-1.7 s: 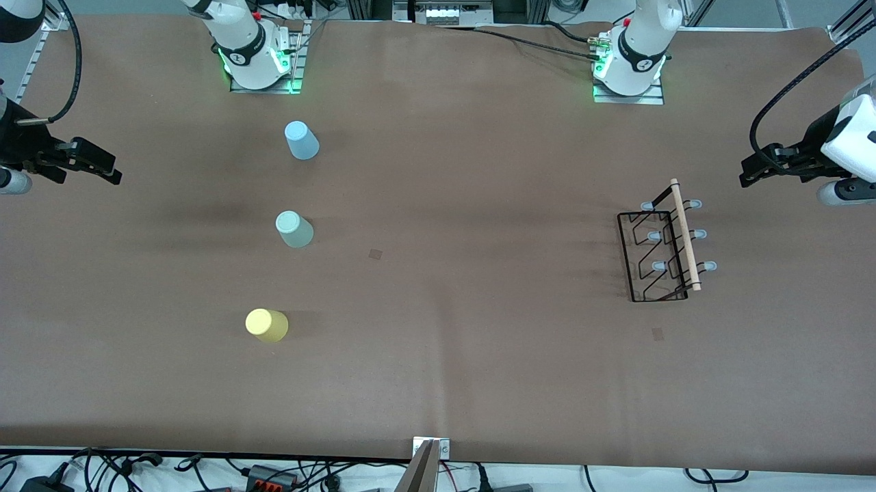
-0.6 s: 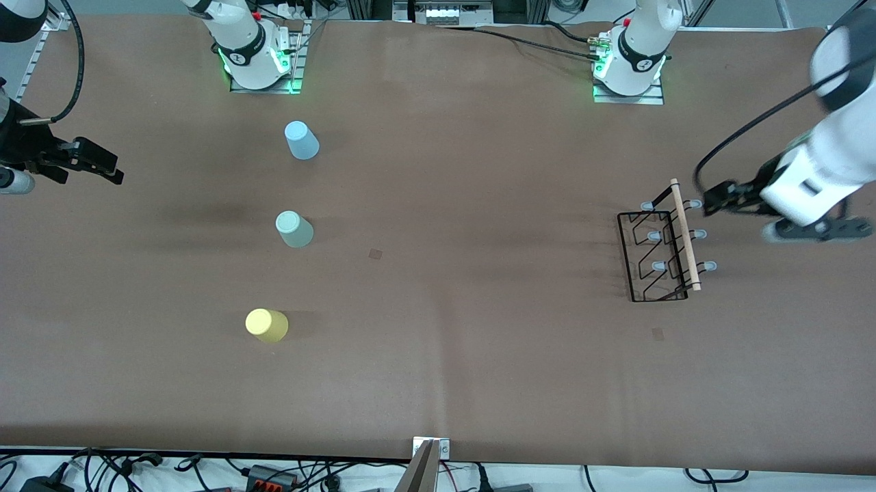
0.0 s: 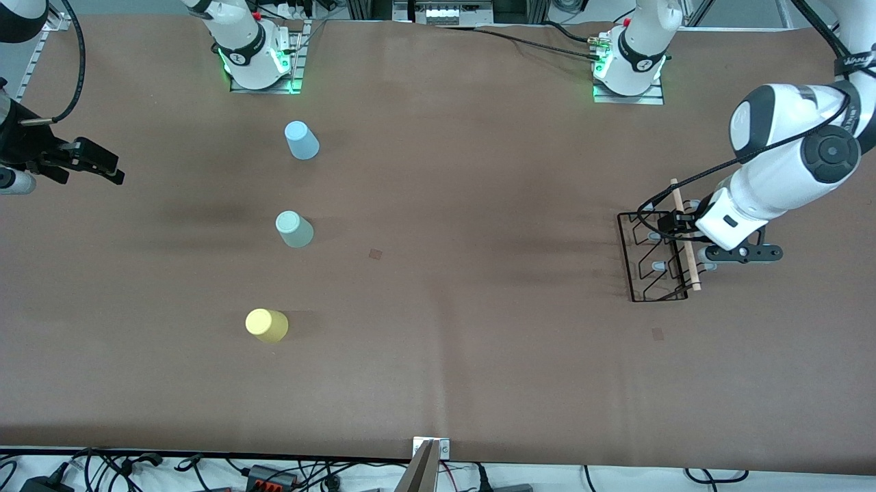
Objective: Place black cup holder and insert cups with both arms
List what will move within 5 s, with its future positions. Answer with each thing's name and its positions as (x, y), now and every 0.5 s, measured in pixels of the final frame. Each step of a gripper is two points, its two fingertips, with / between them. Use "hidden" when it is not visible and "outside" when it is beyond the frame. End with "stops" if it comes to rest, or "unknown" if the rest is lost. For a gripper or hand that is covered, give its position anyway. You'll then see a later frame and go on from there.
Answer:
black wire cup holder with wooden handle: (664, 247) (664, 247) (664, 247) (641, 243) (610, 237) (574, 231) (514, 220) (455, 210) (439, 206) stops
robot's left gripper: (664, 234)/(707, 233) (664, 232)/(696, 232) (671, 235)/(695, 234) (681, 236)/(688, 236) (656, 231)/(663, 232) (566, 208)/(573, 209) (474, 183)/(481, 184) (439, 188)/(446, 189) (421, 187)/(428, 188) (427, 203)/(449, 203) (475, 211)/(513, 209)
robot's right gripper: (69, 179)/(120, 180) (69, 179)/(120, 180) (69, 179)/(120, 180) (76, 183)/(126, 184) (113, 195)/(158, 195) (187, 216)/(231, 214) (223, 233)/(264, 231) (248, 233)/(286, 232) (251, 229)/(288, 228) (262, 224)/(299, 225) (266, 222)/(302, 223)

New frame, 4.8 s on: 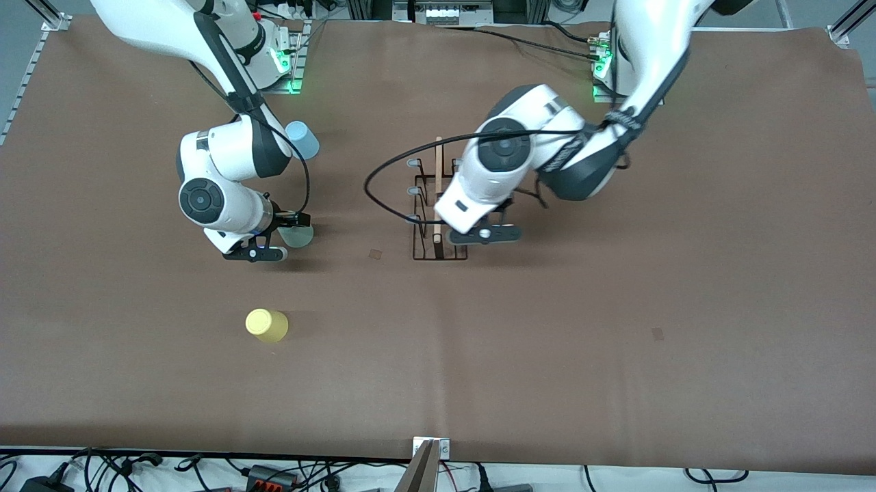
pale green cup: (294, 228) (294, 228) (294, 228) (309, 224) (357, 199) hidden hidden hidden hidden hidden (418, 169)
robot's left gripper: (454, 210)/(482, 209) (539, 224)/(586, 225) (623, 235)/(672, 235) (722, 203)/(778, 196) (713, 189)/(767, 183) (714, 188)/(768, 184) (717, 184)/(771, 181) (717, 183)/(771, 180) (709, 182)/(763, 180) (694, 178)/(747, 179) (688, 187)/(741, 188)
robot's right gripper: (265, 222)/(301, 224) (269, 222)/(304, 224) (274, 226)/(308, 228) (275, 232)/(301, 233) (334, 197)/(362, 194) (380, 164)/(408, 159) (390, 157)/(418, 152) (397, 154)/(424, 149) (398, 163)/(424, 158) (394, 169)/(432, 167) (335, 211)/(375, 223)

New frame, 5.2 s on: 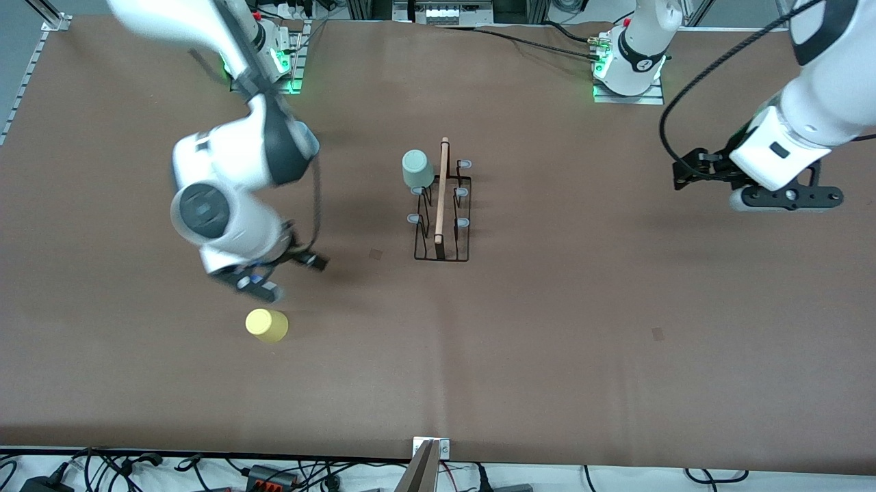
yellow cup: (267, 324) (267, 324) (267, 324) (268, 325) (274, 314) (335, 267) (405, 218) (413, 219) (417, 223) stops
robot's left gripper: (677, 185)/(730, 185) (673, 185)/(725, 183) (680, 189)/(733, 187) (686, 191)/(738, 188) stops
robot's right gripper: (278, 246)/(316, 264) (224, 312)/(263, 319) (237, 323)/(274, 327) (243, 325)/(276, 326) (250, 320)/(277, 319) (307, 270)/(337, 266) (389, 214)/(419, 213) (391, 217)/(419, 217) (401, 220)/(429, 219) (401, 223)/(428, 222) (391, 224)/(433, 224)

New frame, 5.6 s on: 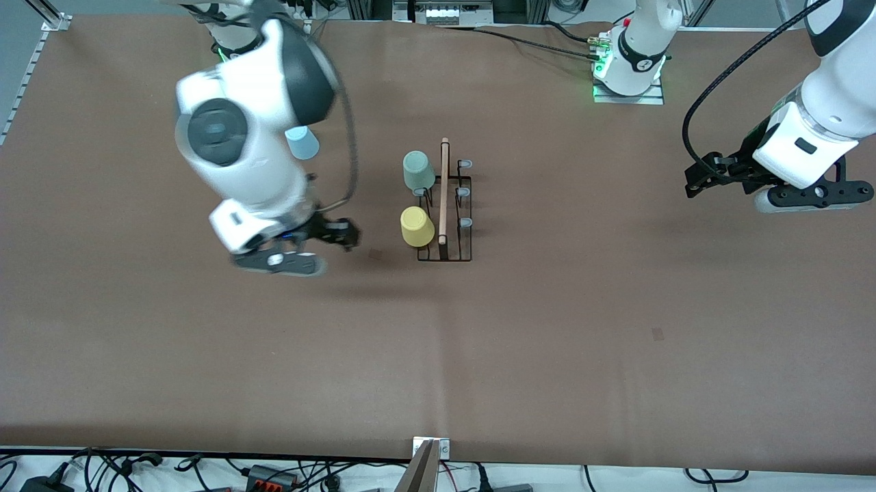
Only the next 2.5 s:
robot's right gripper: (301, 242)/(348, 247) (188, 260)/(237, 266) (62, 245)/(114, 249) (51, 221)/(104, 224) (64, 188)/(115, 190) (63, 178)/(114, 180)

